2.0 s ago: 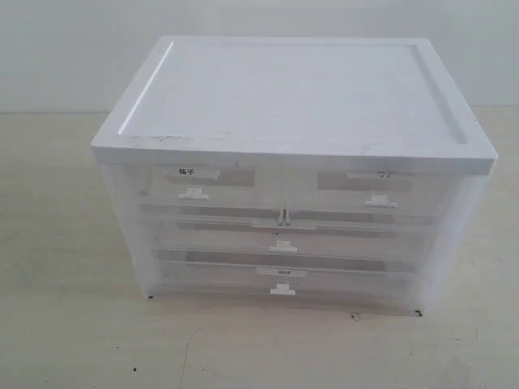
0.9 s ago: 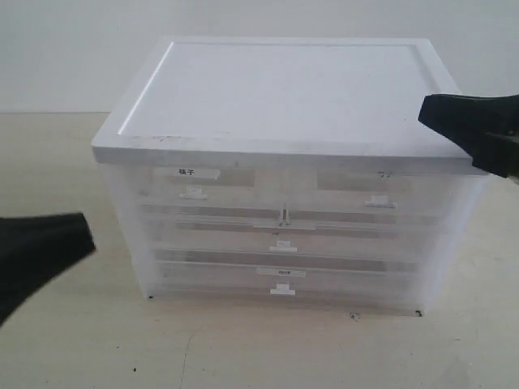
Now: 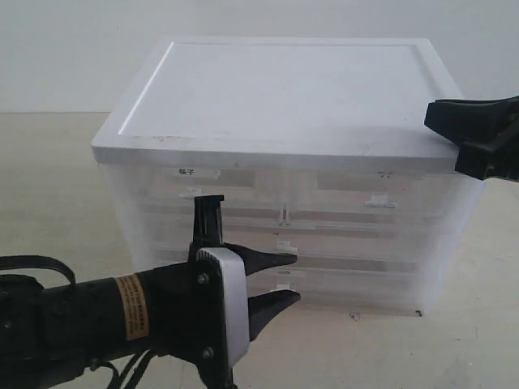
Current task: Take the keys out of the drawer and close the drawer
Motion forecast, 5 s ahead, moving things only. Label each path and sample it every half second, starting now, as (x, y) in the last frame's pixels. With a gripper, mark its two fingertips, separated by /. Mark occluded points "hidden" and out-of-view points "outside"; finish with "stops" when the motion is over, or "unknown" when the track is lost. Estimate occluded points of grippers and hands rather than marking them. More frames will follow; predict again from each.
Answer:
bunch of keys with blue fob: hidden hidden hidden hidden hidden hidden (282, 234) (282, 234) (282, 236) (287, 263) (288, 283)
wide clear plastic drawer: (284, 237) (284, 237) (284, 237) (284, 238) (288, 253) (292, 268) (295, 280) (295, 280) (296, 281) (303, 304) (304, 320)
robot's left gripper: (297, 264)/(300, 302) (297, 249)/(296, 279) (288, 243)/(287, 260) (293, 245)/(292, 261) (302, 247)/(301, 252) (312, 282)/(311, 287) outside (334, 307)/(349, 380) (286, 255)/(299, 328) (307, 338)/(308, 374) (305, 338)/outside

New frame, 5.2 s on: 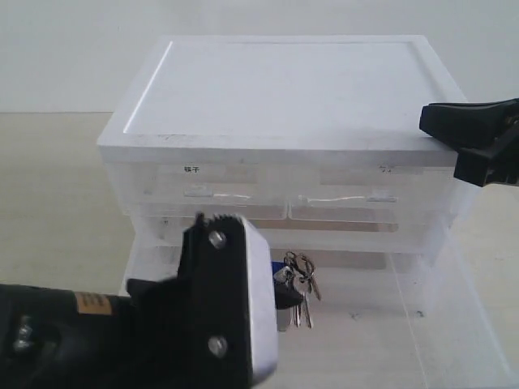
bunch of keys with blue fob: (289, 289) (289, 289) (289, 289) (297, 287) (302, 270) (245, 227) (78, 280) (119, 297) (134, 317) (152, 337) (152, 337)
wide clear plastic drawer: (304, 324) (304, 324) (304, 324) (304, 324) (304, 324) (304, 324) (304, 324) (306, 324) (309, 324) (318, 321) (318, 321)
robot's left gripper: (298, 304)/outside (285, 247)/(339, 308) (268, 257)/(322, 301) (300, 283)/(305, 289) (313, 245)/(319, 252) (198, 165)/(205, 172) (69, 272)/(76, 276) (102, 273)/(109, 277) (101, 269)/(131, 281) (108, 228)/(144, 251) outside

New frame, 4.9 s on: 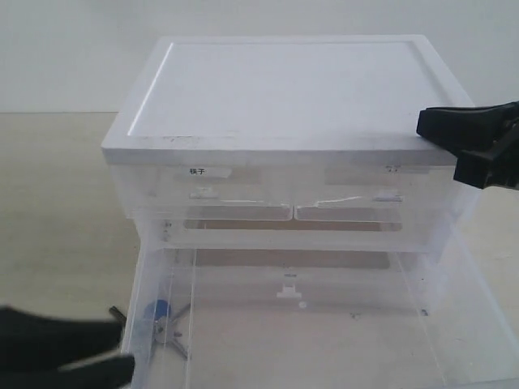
wide clear plastic drawer: (318, 321) (318, 321) (302, 317) (295, 306) (294, 296) (293, 260) (293, 233) (293, 233) (293, 233) (292, 231) (290, 229)
robot's left gripper: (124, 333)/(135, 366) outside outside (277, 362)/(285, 379) (354, 357)/(363, 373) (328, 277)/(337, 289) (316, 242)/(324, 252) (346, 283)/(353, 296) (303, 295)/(309, 306) (305, 282)/(311, 293) (283, 254)/(292, 268)
robot's right gripper: (415, 121)/(415, 121) (415, 121)/(415, 121) (416, 120)/(416, 120) (416, 121)/(416, 121) (416, 122)/(416, 122) (415, 122)/(415, 122) (415, 123)/(415, 123) (415, 123)/(415, 123) (415, 123)/(415, 123) (415, 123)/(415, 123) (437, 107)/(437, 107)

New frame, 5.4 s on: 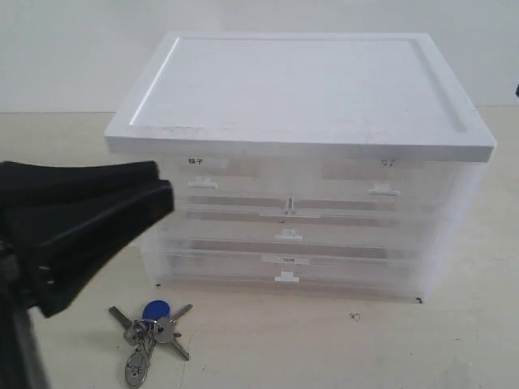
bunch of keys with blue fob: (152, 337) (152, 337) (152, 337) (198, 338) (257, 339) (266, 337) (259, 325) (251, 323) stops
robot's left gripper: (158, 178)/(168, 193) (43, 228)/(47, 231) (100, 304)/(104, 306) (176, 317)/(179, 319) (258, 326)/(261, 328) (267, 387)/outside (287, 339)/(291, 342) (295, 334)/(298, 337) (277, 268)/(281, 272) (78, 267)/(80, 272) outside

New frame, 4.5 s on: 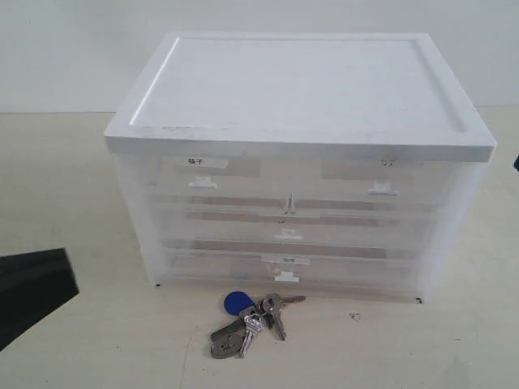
robot's left gripper: (78, 267)/(80, 272) outside outside outside (29, 313)/(32, 318) outside outside stops
robot's right gripper: outside outside (514, 151)/(514, 151) (514, 151)/(514, 151) (513, 151)/(513, 151) (514, 151)/(514, 151) (514, 151)/(514, 151) (514, 150)/(514, 150) (514, 150)/(514, 150) (514, 149)/(514, 149) outside

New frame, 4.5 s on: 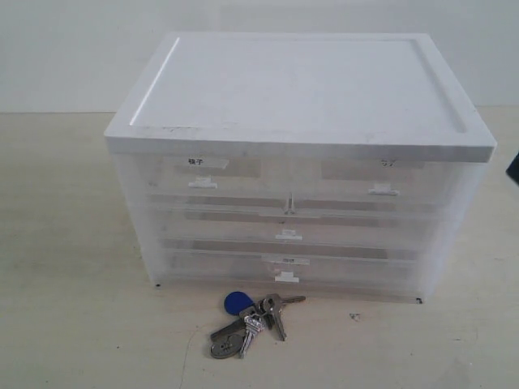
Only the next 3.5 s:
robot's right gripper: (514, 149)/(514, 149) outside outside outside outside stops

